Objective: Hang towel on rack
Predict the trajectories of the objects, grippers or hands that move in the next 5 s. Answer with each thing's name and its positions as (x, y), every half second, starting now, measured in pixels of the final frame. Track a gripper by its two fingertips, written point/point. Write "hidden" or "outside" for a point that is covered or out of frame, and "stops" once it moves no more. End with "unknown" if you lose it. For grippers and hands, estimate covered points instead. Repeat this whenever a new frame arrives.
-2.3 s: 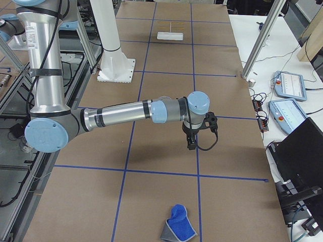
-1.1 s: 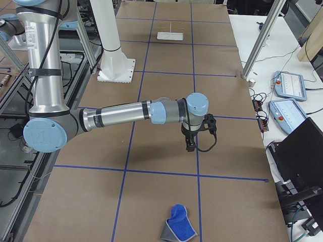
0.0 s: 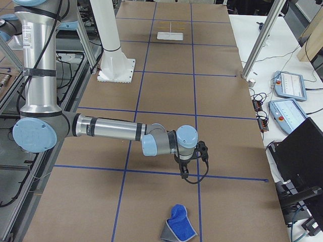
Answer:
blue and grey towel: (179, 224) (179, 224) (179, 224) (179, 224) (179, 224) (179, 224) (181, 220) (193, 203) (199, 172) (193, 108) (182, 79)
black robot gripper: (185, 178)/(185, 176) (185, 200)/(185, 198) (185, 223)/(185, 220) (185, 239)/(185, 236) (183, 240)/(183, 237) (182, 241)/(182, 239) (185, 234)/(185, 232) (204, 199)/(204, 197) (212, 156)/(213, 154) (196, 93)/(197, 91) (185, 62)/(186, 61)

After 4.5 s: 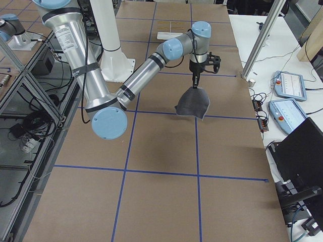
blue and grey towel: (193, 103) (181, 77) (183, 59) (186, 52) (189, 47) (190, 44) (190, 40) (191, 39) (191, 38) (190, 37) (184, 36)
black robot gripper: (195, 88)/(196, 87) (184, 60)/(185, 59) (183, 43)/(184, 43) (185, 36)/(186, 36) (188, 31)/(189, 30) (190, 27)/(191, 27) (190, 23)/(192, 23) (190, 22)/(191, 21) (190, 21)/(191, 21) (189, 22)/(190, 21) (186, 27)/(188, 27)

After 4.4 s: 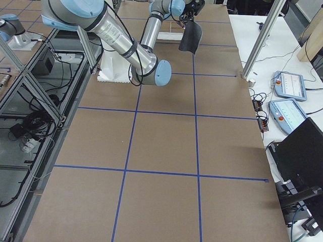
blue and grey towel: (191, 38) (186, 36) (180, 35) (174, 33) (173, 32) (173, 30) hidden hidden hidden hidden (172, 29)
black robot gripper: (189, 21)/(190, 20) (187, 26)/(188, 25) (184, 31)/(186, 31) (182, 36)/(184, 36) (182, 38)/(185, 38) (182, 39)/(185, 40) (183, 42)/(186, 43) (184, 47)/(187, 47) (185, 53)/(189, 54) (187, 60)/(190, 61) (188, 67)/(192, 68)

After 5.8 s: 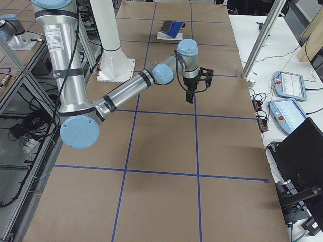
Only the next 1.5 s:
black robot gripper: (189, 103)/(192, 103) (184, 122)/(185, 122) (178, 142)/(179, 140) (174, 156)/(174, 154)

